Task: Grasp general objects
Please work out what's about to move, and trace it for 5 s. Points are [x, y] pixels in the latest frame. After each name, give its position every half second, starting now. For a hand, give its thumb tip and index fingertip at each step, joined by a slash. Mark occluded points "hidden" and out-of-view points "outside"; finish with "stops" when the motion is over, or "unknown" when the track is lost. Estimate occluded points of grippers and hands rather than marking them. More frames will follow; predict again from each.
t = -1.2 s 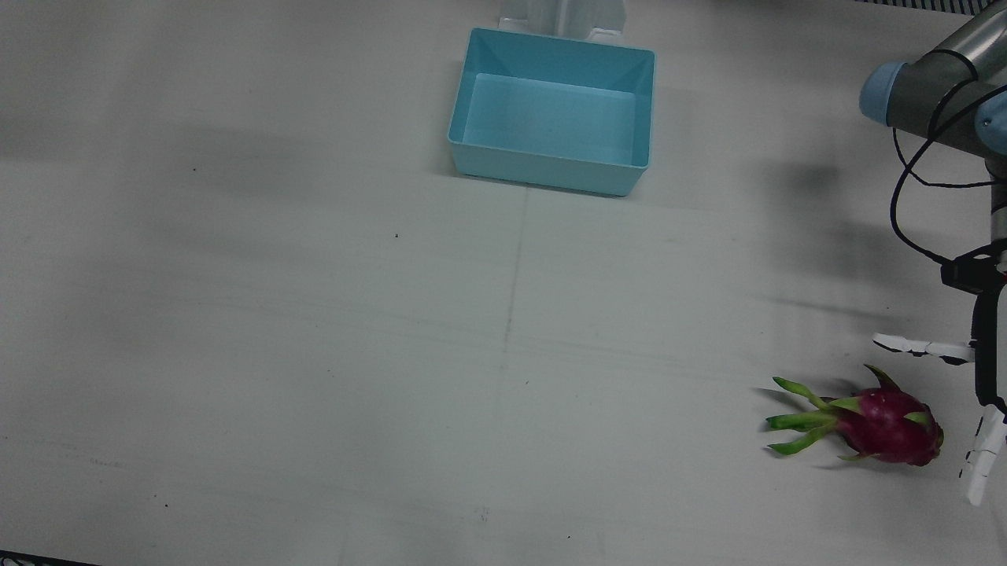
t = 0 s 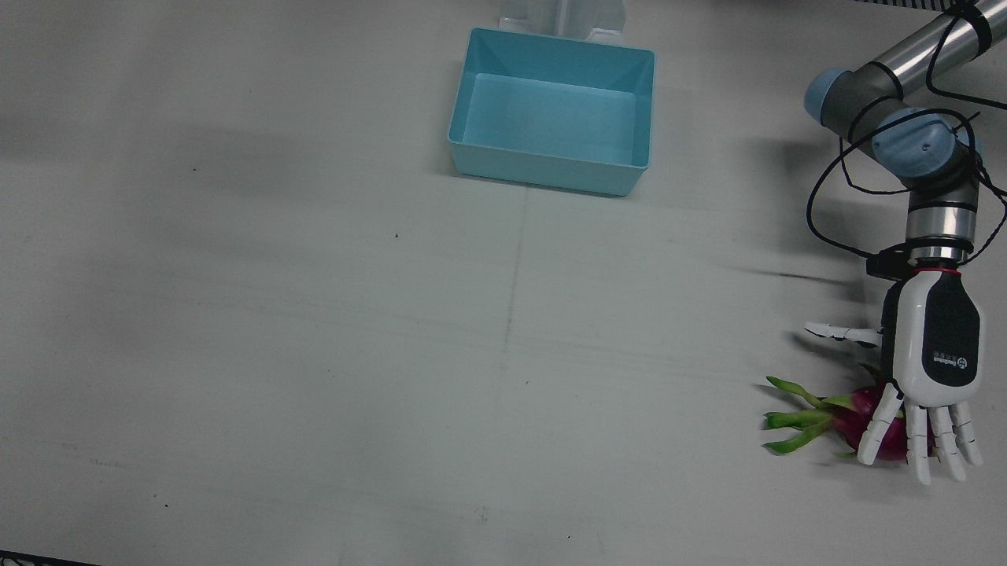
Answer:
white robot hand: [807, 327]/[864, 461] [810, 333]/[874, 472] [812, 342]/[882, 484] [813, 360]/[884, 497] [814, 367]/[886, 505] [816, 368]/[888, 511] [815, 369]/[887, 512] [813, 371]/[883, 509] [821, 375]/[873, 487] [828, 379]/[863, 465] [826, 375]/[845, 438]

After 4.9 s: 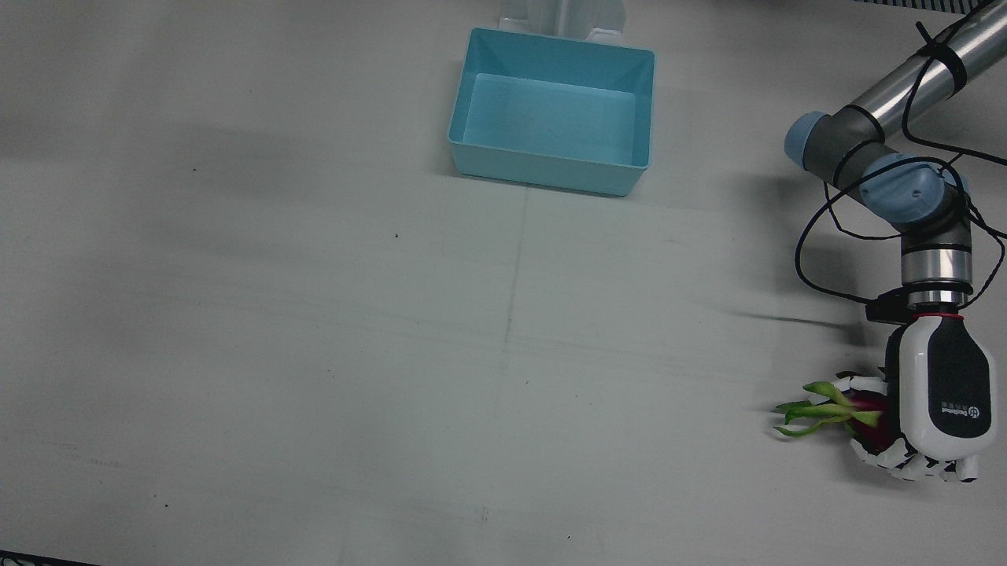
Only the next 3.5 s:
dragon fruit: [876, 421] [793, 356] [709, 291] [627, 226] [599, 177] [572, 129] [553, 111] [534, 92]
white robot hand: [836, 382]/[854, 445] [752, 322]/[769, 386] [668, 261]/[684, 326] [586, 201]/[600, 267] [560, 154]/[564, 216] [533, 108]/[529, 167] [508, 76]/[504, 140] [483, 45]/[480, 113]

